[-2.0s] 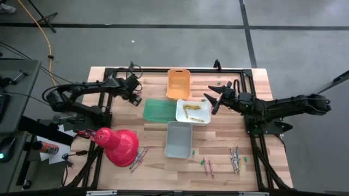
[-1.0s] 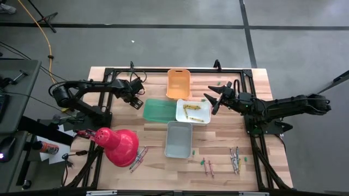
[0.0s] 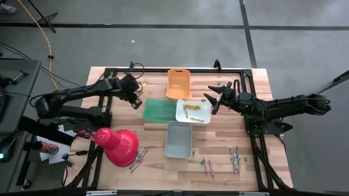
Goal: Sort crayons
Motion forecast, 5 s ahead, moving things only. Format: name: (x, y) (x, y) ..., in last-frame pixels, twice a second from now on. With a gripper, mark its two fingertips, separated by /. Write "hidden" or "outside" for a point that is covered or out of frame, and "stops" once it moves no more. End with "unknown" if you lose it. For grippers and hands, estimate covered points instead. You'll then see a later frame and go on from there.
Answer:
yellow crayon: (140, 96) (155, 99) (172, 104) (184, 108) (189, 111) (192, 111) stops
robot's left gripper: (136, 99)/(137, 99) (158, 97)/(158, 97) (175, 108)/(175, 108) (186, 109)/(186, 109) (187, 109)/(187, 111) (179, 101)/(179, 109) (161, 94)/(162, 102) (153, 87)/(155, 94) stops
robot's right gripper: (204, 93)/(208, 87) (202, 102)/(204, 94) (201, 104)/(202, 96) (201, 101)/(203, 93) (201, 101)/(203, 93) (201, 100)/(203, 93) (201, 97)/(203, 90) (202, 102)/(205, 97) (222, 130)/(228, 127) (240, 165)/(248, 163) (239, 166)/(247, 163)

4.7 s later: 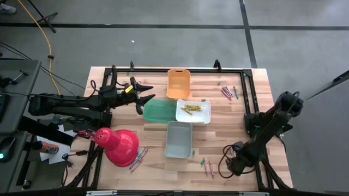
gray crayon: (232, 157) hidden hidden hidden hidden (212, 160) (210, 161) stops
robot's right gripper: (240, 165)/(248, 163) (239, 165)/(247, 162) (238, 166)/(246, 164) (238, 168)/(245, 166) (240, 167)/(241, 167) (244, 166)/(244, 166) (228, 159)/(228, 159) (220, 145)/(220, 145) (234, 154)/(236, 153) (235, 163)/(242, 162) (236, 160)/(238, 159)

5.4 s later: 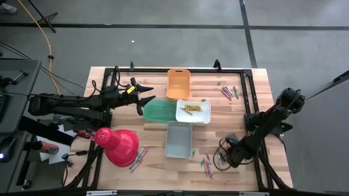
yellow crayon: hidden hidden hidden (191, 107) (189, 108) (190, 108) (187, 109) (181, 112) (178, 114) stops
robot's left gripper: (154, 89)/(156, 96) (154, 89)/(156, 96) (155, 95)/(156, 102) (155, 95)/(156, 102) (155, 94)/(155, 101) (155, 94)/(155, 101) (155, 94)/(155, 101) (155, 95)/(156, 102) (155, 95)/(156, 102) (155, 94)/(156, 101) (144, 83)/(149, 87)
robot's right gripper: (231, 151)/(231, 151) (218, 131)/(218, 131) (198, 113)/(198, 113) (191, 106)/(191, 106) (190, 107)/(190, 107) (192, 109)/(192, 109) (190, 111)/(191, 105) (185, 113)/(186, 107) stops

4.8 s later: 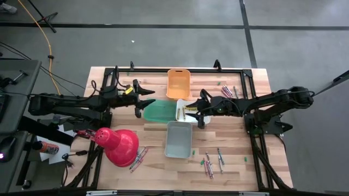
gray crayon: hidden hidden hidden (133, 93) (133, 93) (131, 94) hidden (148, 84) (157, 94) (163, 100) (163, 101)
robot's left gripper: (155, 92)/(156, 99) (136, 87)/(140, 91) (128, 93)/(133, 96) (124, 97)/(128, 100) (124, 98)/(128, 101) (127, 102)/(127, 102) (134, 106)/(134, 106) (146, 87)/(146, 87) (161, 94)/(161, 94) (164, 100)/(164, 100) (164, 101)/(164, 101)

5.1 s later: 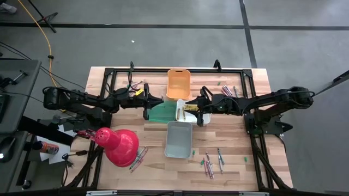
gray crayon: (163, 101) (170, 97) (173, 124) (173, 145) (178, 141) (181, 144) stops
robot's left gripper: (164, 101)/(164, 101) (170, 97)/(170, 97) (171, 130)/(171, 130) (174, 143)/(174, 143) (178, 140)/(177, 140) (179, 135)/(178, 138) (172, 116)/(172, 120) (163, 99)/(164, 103) (156, 90)/(157, 94) stops
robot's right gripper: (185, 110)/(186, 104) (185, 106)/(186, 100) (185, 106)/(187, 100) (186, 103)/(188, 96) (186, 103)/(188, 97) (186, 103)/(188, 97) (187, 104)/(189, 97) (187, 104)/(189, 98) (198, 88)/(203, 84) (222, 82)/(228, 82) (225, 87)/(230, 86)

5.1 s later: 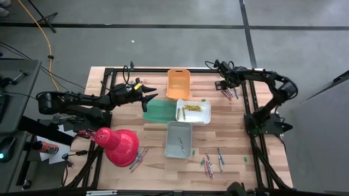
gray crayon: (228, 90) (228, 90) (228, 90) (228, 90) (225, 88) (217, 84) (208, 79) (198, 75) hidden hidden hidden
robot's right gripper: (226, 87)/(231, 86) (226, 89)/(232, 87) (228, 89)/(230, 88) (229, 90)/(230, 89) (231, 88)/(231, 88) (222, 78)/(222, 78) (199, 94)/(199, 94) (196, 95)/(196, 95) (205, 77)/(205, 77) (197, 75)/(199, 71) (199, 76)/(199, 73)

